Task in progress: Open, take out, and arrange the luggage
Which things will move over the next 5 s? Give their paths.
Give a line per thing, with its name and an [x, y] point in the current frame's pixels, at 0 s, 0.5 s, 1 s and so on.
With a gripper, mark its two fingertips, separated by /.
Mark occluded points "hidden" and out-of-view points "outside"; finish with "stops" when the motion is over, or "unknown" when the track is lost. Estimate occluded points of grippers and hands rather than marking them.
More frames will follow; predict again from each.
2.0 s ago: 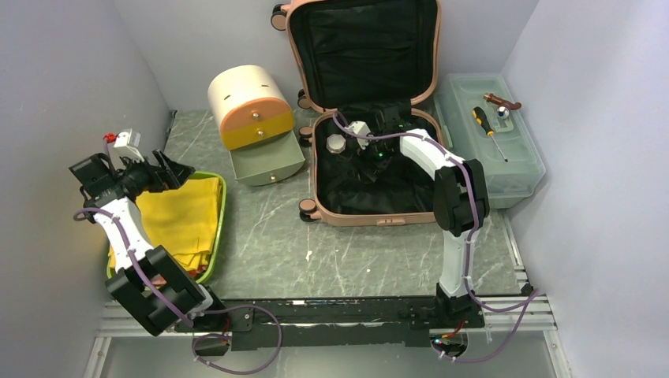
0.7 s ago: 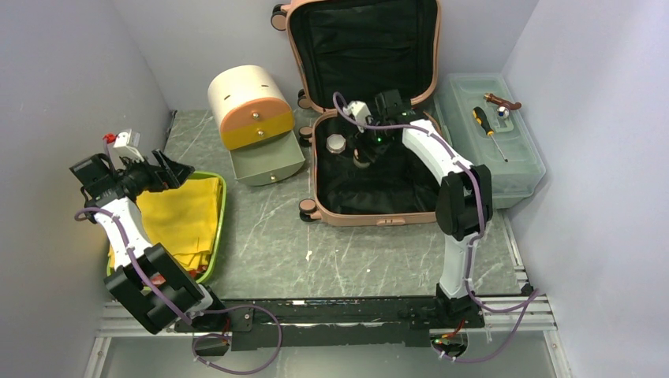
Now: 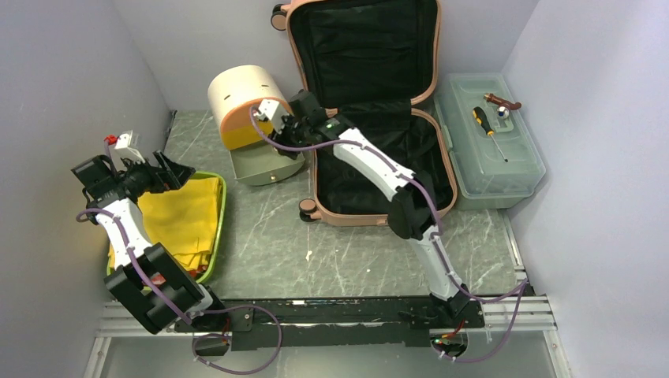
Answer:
small amber jar: [281, 147] hidden hidden hidden hidden [266, 159] [266, 160] [266, 161] hidden hidden hidden
robot's right gripper: [281, 152]/[287, 138] [274, 156]/[281, 143] [268, 160]/[275, 147] [265, 157]/[272, 143] [262, 153]/[272, 135] [272, 159]/[274, 155] [270, 167]/[272, 164] [269, 163]/[270, 159] [277, 163]/[277, 159] [277, 157]/[277, 156] [277, 164]/[277, 162]

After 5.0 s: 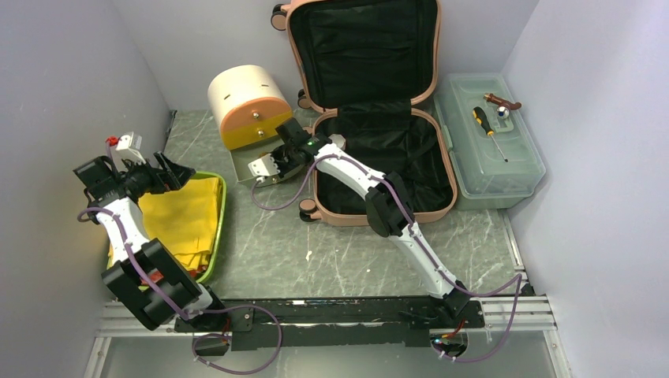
white and pink octagonal jar: [336, 143] [336, 143] [336, 143] [336, 143] [336, 143] [336, 143] [336, 144] [338, 145] [345, 142] [363, 134] [362, 155]
robot's right gripper: [277, 164]/[277, 163] [275, 167]/[274, 166] [264, 148]/[264, 147] [271, 157]/[269, 151] [306, 134]/[312, 109] [335, 143]/[351, 125] [332, 148]/[348, 131] [331, 152]/[346, 136] [338, 148]/[351, 141] [353, 134]/[366, 131] [355, 158]/[369, 151]

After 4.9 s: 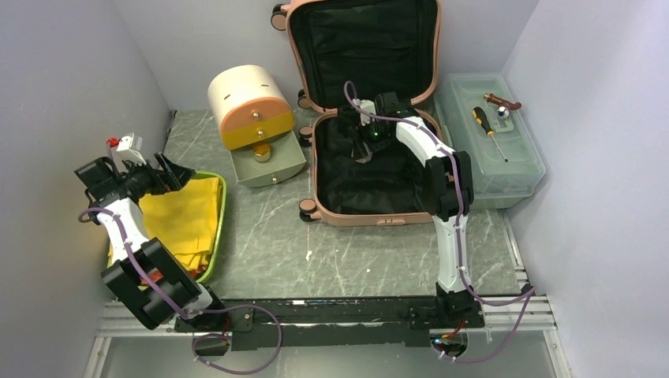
white and pink octagonal jar: [362, 155] [364, 162] [365, 167] [364, 166] [364, 166] [361, 165] [361, 159] [371, 149] [377, 149] hidden hidden
robot's right gripper: [355, 158]/[368, 151] [360, 172]/[377, 156] [361, 164]/[378, 145] [371, 157]/[388, 152] [364, 166]/[378, 167] [363, 165]/[372, 169] [361, 166]/[364, 168] [379, 138]/[385, 136] [380, 154]/[386, 147] [379, 155]/[383, 148] [374, 152]/[377, 145]

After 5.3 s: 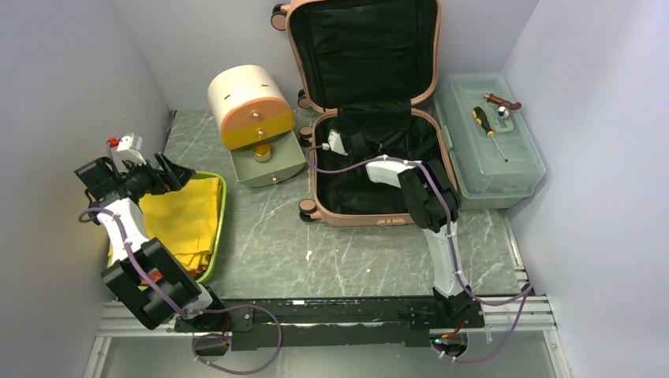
white and pink octagonal jar: hidden hidden [363, 147] [360, 147] [358, 146] [358, 144] [356, 142] [334, 144] [306, 149] [277, 153] [271, 150]
robot's right gripper: [372, 151]/[375, 144] [359, 168]/[367, 152] [362, 130]/[378, 119] [352, 150]/[371, 144] [353, 150]/[372, 146] [351, 147]/[365, 143] [349, 147]/[362, 142] [325, 135]/[335, 124] [278, 150]/[285, 135] [275, 163]/[284, 149] [270, 159]/[279, 146]

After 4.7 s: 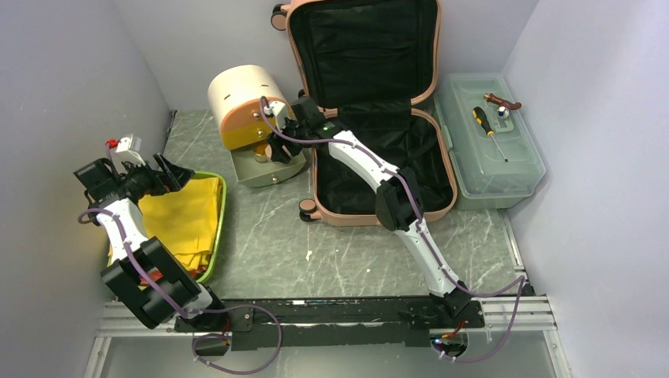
small amber jar: [262, 152] [262, 152] [262, 152] [262, 152] hidden [262, 152] [261, 150] [257, 146] [254, 142] [253, 141] hidden
white and pink octagonal jar: [273, 151] [269, 149] [265, 160] [265, 161] [268, 167] [268, 167] [267, 164] [263, 159] [259, 153] hidden hidden
grey-green drawer: [268, 162] [268, 162] [268, 162] [268, 162] [268, 163] [268, 163] [266, 160] [262, 155] [259, 151] [258, 148] [257, 145]
robot's right gripper: [272, 160]/[281, 147] [267, 159]/[276, 146] [266, 169]/[273, 154] [267, 169]/[274, 153] [267, 171]/[276, 149] [275, 158]/[283, 146] [282, 191]/[289, 184] [276, 178]/[279, 175] [268, 171]/[270, 169] [261, 161]/[262, 159] [258, 157]/[259, 156]

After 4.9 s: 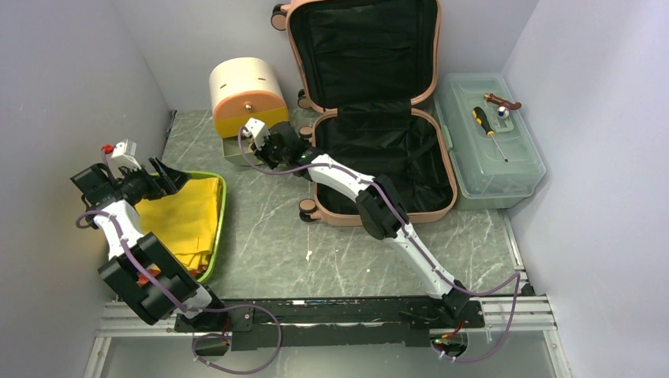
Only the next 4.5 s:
robot's left gripper: [169, 179]/[189, 174] [169, 179]/[189, 174] [169, 179]/[189, 174] [169, 179]/[189, 174] [169, 179]/[189, 174] [170, 143]/[194, 143] [179, 107]/[201, 100] [187, 98]/[205, 88] [194, 102]/[210, 91] [195, 113]/[210, 100]
robot's right gripper: [258, 158]/[259, 156] [258, 151]/[258, 150] [255, 148]/[255, 148] [253, 144]/[253, 144] [251, 141]/[252, 141] [267, 136]/[269, 128] [291, 97]/[291, 97] [289, 98]/[289, 98] [288, 86]/[288, 86] [280, 99]/[280, 98]

